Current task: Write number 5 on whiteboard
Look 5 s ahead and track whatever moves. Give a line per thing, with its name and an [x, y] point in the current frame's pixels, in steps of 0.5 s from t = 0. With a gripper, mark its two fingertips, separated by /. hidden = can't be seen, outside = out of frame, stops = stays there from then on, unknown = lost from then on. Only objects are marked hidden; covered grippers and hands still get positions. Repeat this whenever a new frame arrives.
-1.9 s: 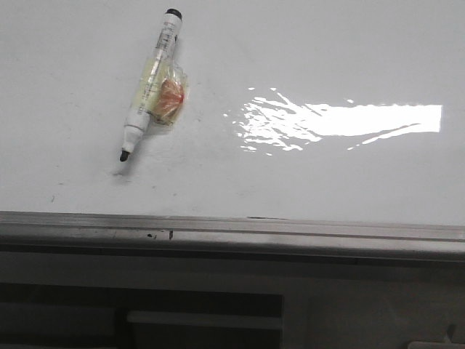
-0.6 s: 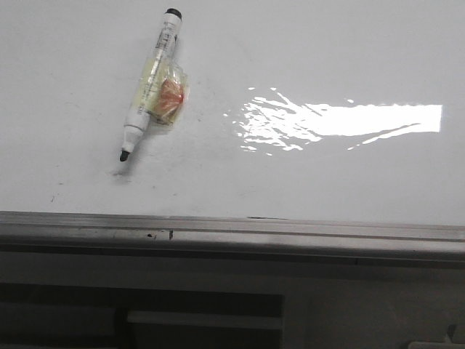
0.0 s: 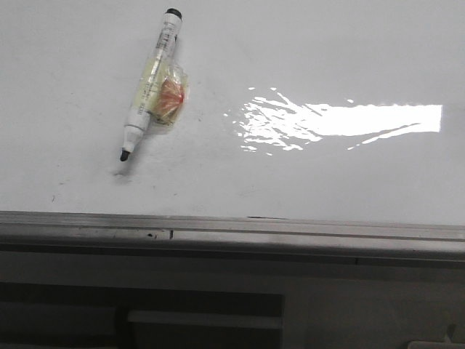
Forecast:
white marker with taped red magnet: [154, 87] [154, 87] [166, 84] [165, 83] [111, 56] [112, 47] [114, 46] [121, 46] [216, 18] [315, 0] [316, 0]
left gripper: outside outside [169, 96]/[154, 110] [156, 102]/[151, 120] [83, 125]/[67, 79] [78, 135]/[62, 67] [80, 133]/[62, 66] [85, 125]/[72, 63] outside outside outside
right gripper: outside outside outside outside [401, 15]/[425, 0] outside [77, 62]/[113, 40] [85, 60]/[119, 39] outside outside [294, 0]/[314, 0]

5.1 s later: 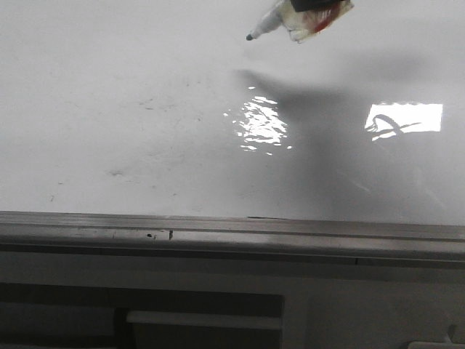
white marker with taped red magnet: [312, 0] [327, 13] [326, 64] [339, 74] [354, 91] [303, 87] [330, 20] [329, 31] [377, 23] [378, 4] [353, 0]
right gripper: [294, 0]/[314, 0] [309, 15]/[328, 4] [305, 65]/[327, 54] [319, 75]/[341, 64] [333, 94]/[356, 81] [277, 92]/[302, 77] [310, 22]/[332, 10] [310, 33]/[332, 22] [358, 25]/[380, 13] outside outside

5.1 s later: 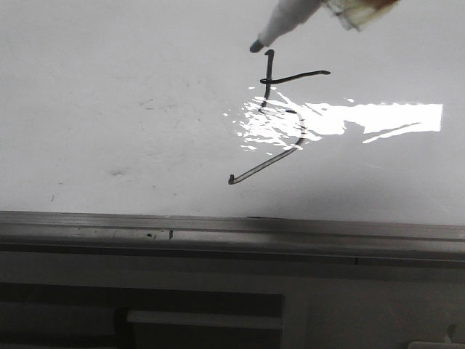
white marker with taped red magnet: [347, 0] [303, 14] [250, 32] [239, 30] [230, 27] [209, 0] [171, 28] [158, 47] stops
left gripper: outside [97, 49]/[79, 31] [227, 117]/[185, 72] [241, 170]/[181, 70] [232, 167]/[176, 68] [232, 132]/[167, 44] [185, 40]/[205, 119] [208, 57]/[196, 116] [211, 49]/[197, 115] [214, 42]/[199, 114] [215, 37]/[199, 118]
right gripper: outside [282, 17]/[313, 8] [222, 39]/[258, 18] [205, 35]/[244, 16] [203, 38]/[241, 17] outside outside outside outside outside outside

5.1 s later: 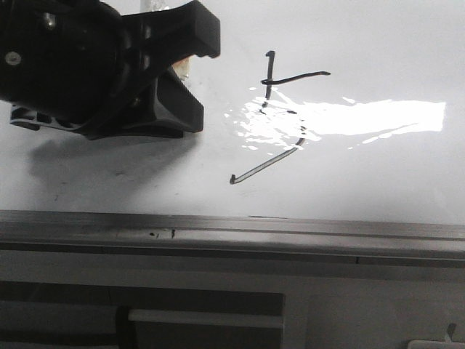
white marker with taped red magnet: [158, 48] [161, 55] [198, 110] [192, 120] stops
left gripper: [215, 36]/[199, 119] [217, 44]/[202, 125] [222, 41]/[214, 124] [227, 36]/[229, 119] [131, 12]/[120, 0] outside outside outside outside outside outside

